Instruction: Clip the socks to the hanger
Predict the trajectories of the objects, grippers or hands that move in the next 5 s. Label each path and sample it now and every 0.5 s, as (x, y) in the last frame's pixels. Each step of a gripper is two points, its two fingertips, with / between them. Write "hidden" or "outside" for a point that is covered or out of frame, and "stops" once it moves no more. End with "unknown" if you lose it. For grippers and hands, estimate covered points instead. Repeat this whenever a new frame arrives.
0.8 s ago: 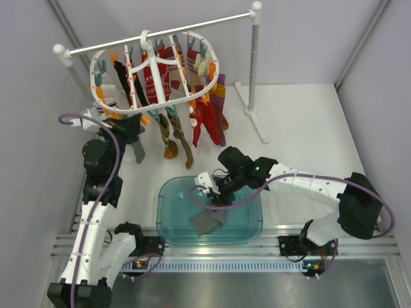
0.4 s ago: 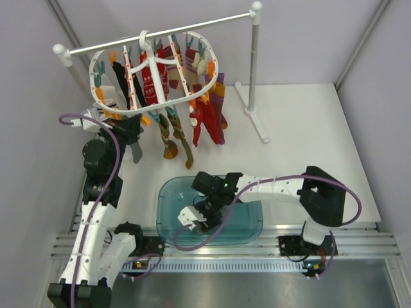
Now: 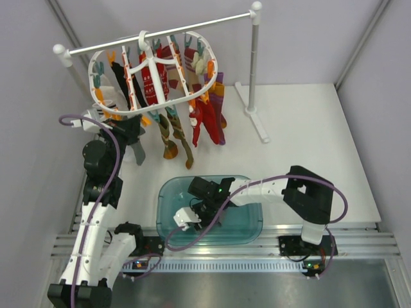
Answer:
grey sock: (209, 219) (202, 195) (199, 162) (172, 159) (164, 155) (165, 150) (163, 148) (164, 147) (162, 144) (161, 141) (161, 138)
robot's left gripper: (138, 115)/(138, 115) (138, 115)/(138, 115) (138, 116)/(138, 116) (140, 116)/(140, 116) (140, 116)/(140, 116) (141, 117)/(141, 117) (142, 118)/(142, 118) (141, 121)/(148, 117) (137, 131)/(152, 128) (131, 142)/(153, 143) (130, 150)/(153, 155)
robot's right gripper: (202, 226)/(198, 219) (194, 195)/(193, 195) (192, 140)/(192, 139) (164, 148)/(164, 147) (155, 143)/(155, 143) (158, 135)/(159, 134) (156, 130)/(156, 130) (155, 128)/(156, 128) (159, 133)/(163, 124) (193, 154)/(202, 129) (257, 154)/(276, 138)

